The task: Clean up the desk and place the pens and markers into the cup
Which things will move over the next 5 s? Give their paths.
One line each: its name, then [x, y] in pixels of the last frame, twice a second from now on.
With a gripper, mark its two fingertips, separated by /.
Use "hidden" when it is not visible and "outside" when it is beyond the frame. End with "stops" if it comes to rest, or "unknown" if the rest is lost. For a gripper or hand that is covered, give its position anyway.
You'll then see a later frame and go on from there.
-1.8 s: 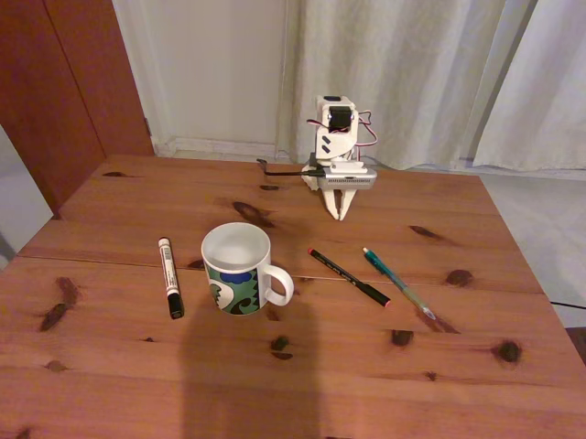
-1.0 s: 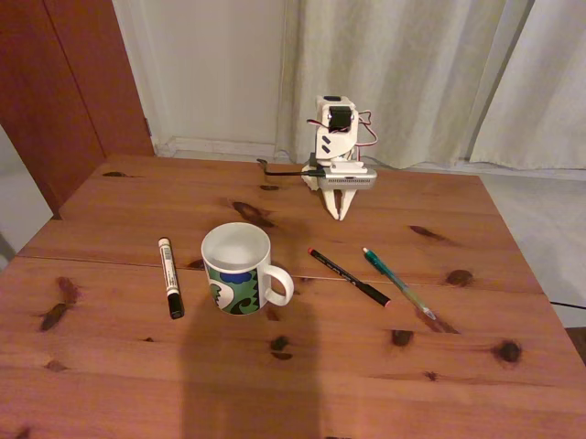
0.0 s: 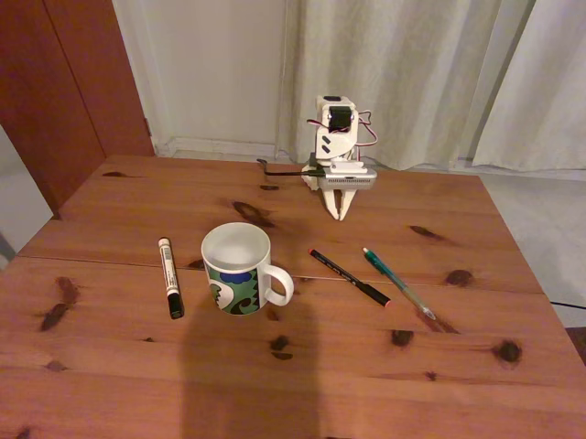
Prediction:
gripper: [337, 219]/[337, 219] [338, 219]/[338, 219] [343, 219]/[343, 219] [348, 223]/[348, 223] [358, 229]/[358, 229] [385, 252]/[385, 253] [404, 269]/[404, 269] [403, 273]/[402, 273] [395, 258]/[395, 258] [395, 260]/[392, 260] [397, 272]/[384, 276]

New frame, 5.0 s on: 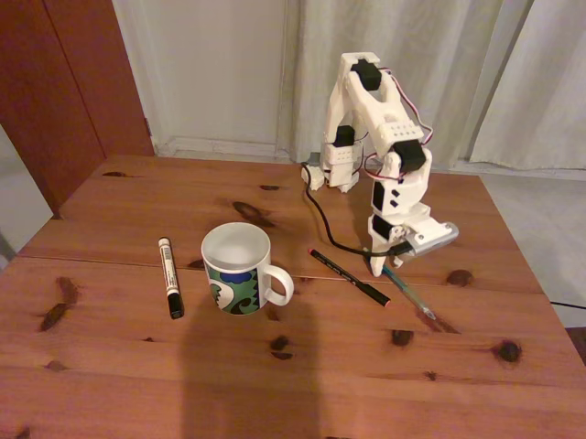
teal translucent pen: [399, 284] [399, 284] [401, 284] [391, 274] [331, 241] [268, 190] [240, 200] [237, 221] [237, 240] [227, 261] [226, 262]
gripper: [397, 272]/[384, 276] [399, 280]/[385, 284] [398, 278]/[395, 278] [398, 280]/[395, 280] [332, 245]/[328, 245] [269, 202]/[265, 202] [247, 217]/[243, 216] [240, 235]/[236, 234] [244, 248]/[241, 247] [243, 249]/[226, 244] [255, 259]/[255, 259]

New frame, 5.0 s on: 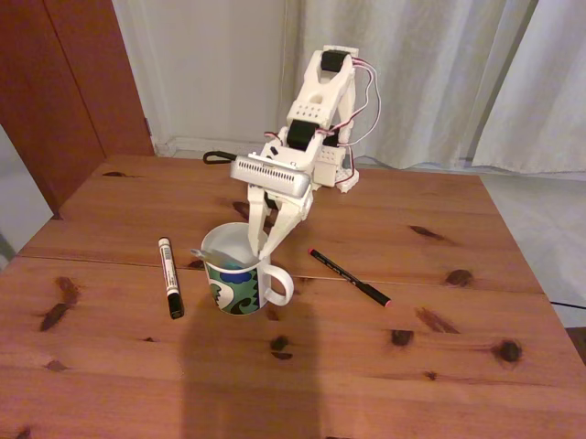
gripper: [255, 259]/[255, 259] [300, 245]/[300, 245] [322, 264]/[321, 264] [357, 274]/[352, 274] [357, 280]/[345, 281] [355, 274]/[344, 276] [355, 274]/[345, 276] [349, 274]/[338, 276] [349, 274]/[339, 276] [348, 280]/[345, 280] [340, 280]/[338, 280]

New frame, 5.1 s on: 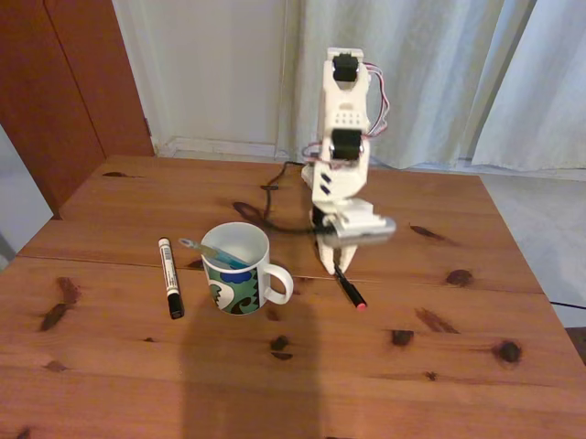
black pen with red ends: [342, 277] [304, 232] [267, 187] [239, 202] [217, 224] [212, 237] [221, 255] [226, 265] stops
gripper: [339, 276]/[336, 276] [323, 236]/[320, 236] [271, 192]/[267, 192] [247, 224]/[243, 223] [211, 226]/[207, 225] [215, 245]/[212, 244] [215, 245]/[210, 243] [221, 234]/[220, 234] [212, 213]/[212, 213] [194, 202]/[194, 202] [188, 203]/[188, 203]

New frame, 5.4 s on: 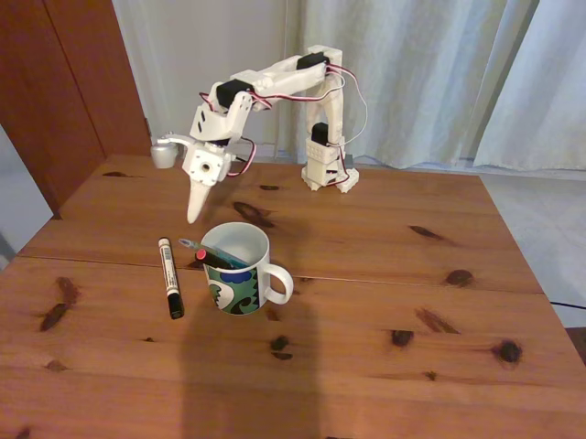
gripper: [190, 223]/[190, 223] [164, 221]/[164, 221] [163, 247]/[163, 247] [164, 251]/[165, 251] [166, 253]/[172, 252] [164, 253]/[171, 251] [162, 249]/[168, 247] [160, 246]/[166, 244] [168, 258]/[173, 256] [170, 264]/[175, 262] [167, 266]/[172, 264]

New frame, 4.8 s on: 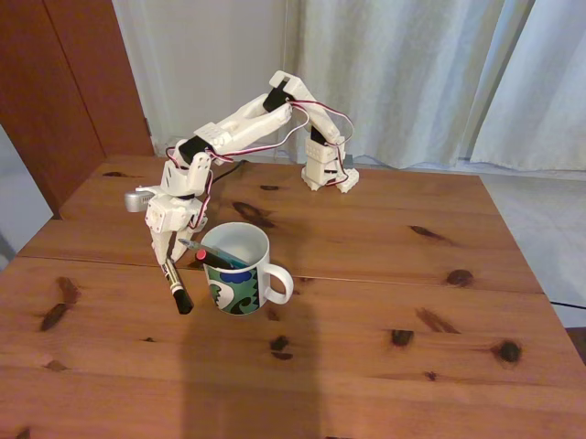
white marker with black cap: [173, 277] [172, 277] [170, 278] [160, 281] [144, 287] stops
gripper: [167, 266]/[172, 264] [165, 265]/[165, 265] [161, 265]/[170, 262] [150, 264]/[161, 260] [139, 259]/[149, 256] [150, 243]/[161, 239] [150, 243]/[160, 238] [134, 250]/[146, 247] [131, 248]/[143, 245] [132, 248]/[144, 246] [162, 232]/[172, 227]

